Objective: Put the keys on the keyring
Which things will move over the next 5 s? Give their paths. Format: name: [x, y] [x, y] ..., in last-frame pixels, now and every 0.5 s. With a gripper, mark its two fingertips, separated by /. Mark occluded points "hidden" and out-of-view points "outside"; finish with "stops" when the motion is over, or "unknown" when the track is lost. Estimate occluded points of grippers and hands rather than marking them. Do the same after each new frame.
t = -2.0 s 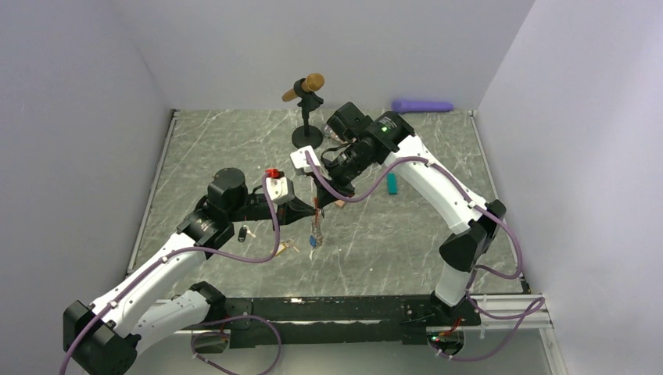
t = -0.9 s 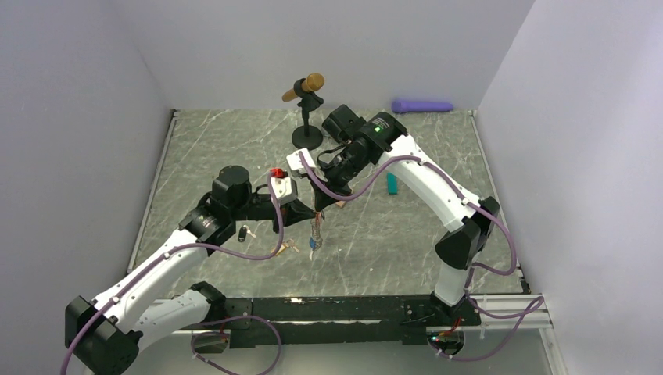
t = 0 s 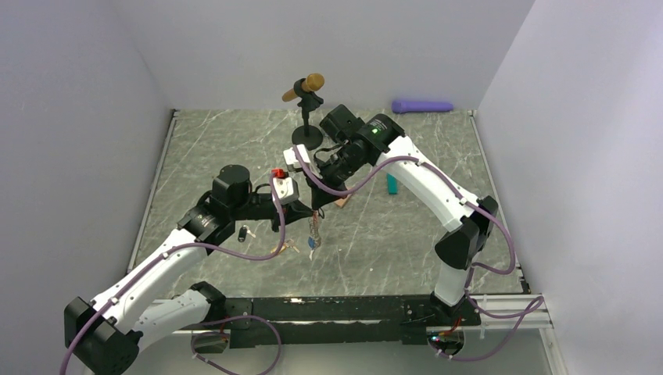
keyring with red tag, chain and blue key: [315, 227] [311, 224] [311, 221] [313, 220] [312, 220] [312, 223] [313, 223] [311, 222] [312, 215] [317, 211] [322, 209]
robot's left gripper: [313, 213]/[313, 213] [310, 211]/[310, 211] [310, 208]/[310, 208] [312, 206]/[312, 206] [312, 209]/[312, 209] [312, 211]/[312, 211] [311, 210]/[311, 210] [310, 209]/[310, 209] [309, 197]/[309, 197] [315, 190]/[315, 190] [322, 186]/[322, 186]
robot's right gripper: [312, 209]/[312, 209] [313, 206]/[313, 206] [315, 203]/[315, 203] [316, 201]/[316, 201] [315, 202]/[315, 202] [314, 204]/[314, 204] [313, 204]/[313, 204] [313, 205]/[313, 205] [315, 197]/[315, 197] [319, 193]/[319, 193] [324, 188]/[324, 188]

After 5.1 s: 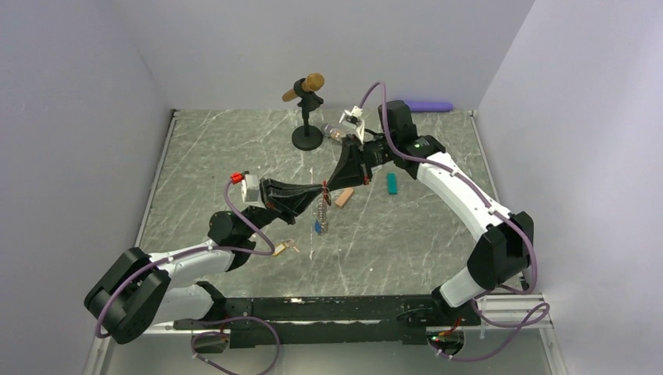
keyring with red tag, chain and blue key: [322, 208] [324, 209] [326, 209] [328, 208] [328, 208] [329, 210] [331, 213] [334, 215] [337, 215] [340, 211] [343, 210]
robot's left gripper: [322, 187]/[322, 187] [323, 188]/[323, 188] [325, 189]/[325, 189] [328, 189]/[328, 189] [327, 188]/[327, 188] [327, 190]/[328, 190] [320, 176]/[329, 204] [315, 187]/[323, 222] [328, 186]/[335, 212] [339, 196]/[340, 203] [341, 200]/[341, 200]
robot's right gripper: [326, 187]/[326, 187] [332, 186]/[330, 181] [339, 187]/[336, 178] [333, 191]/[331, 183] [331, 190]/[331, 189] [332, 191]/[332, 191] [337, 196]/[337, 196] [342, 195]/[342, 195] stops

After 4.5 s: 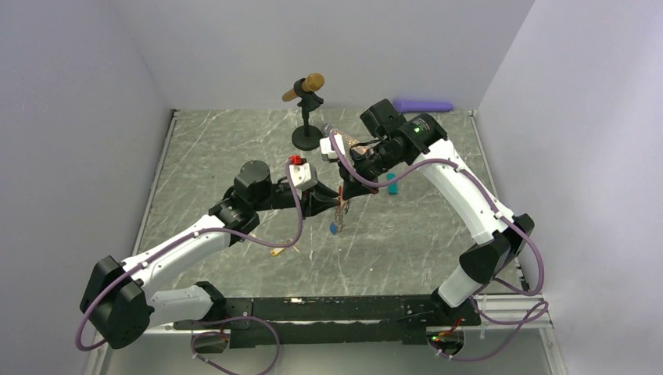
robot's left gripper: [339, 196]/[340, 203] [341, 200]/[341, 200] [338, 196]/[338, 196] [337, 187]/[337, 187] [337, 184]/[337, 184] [337, 185]/[337, 185] [336, 185]/[336, 185] [336, 185]/[336, 185] [328, 177]/[335, 198] [328, 184]/[333, 208] [334, 190]/[336, 200]

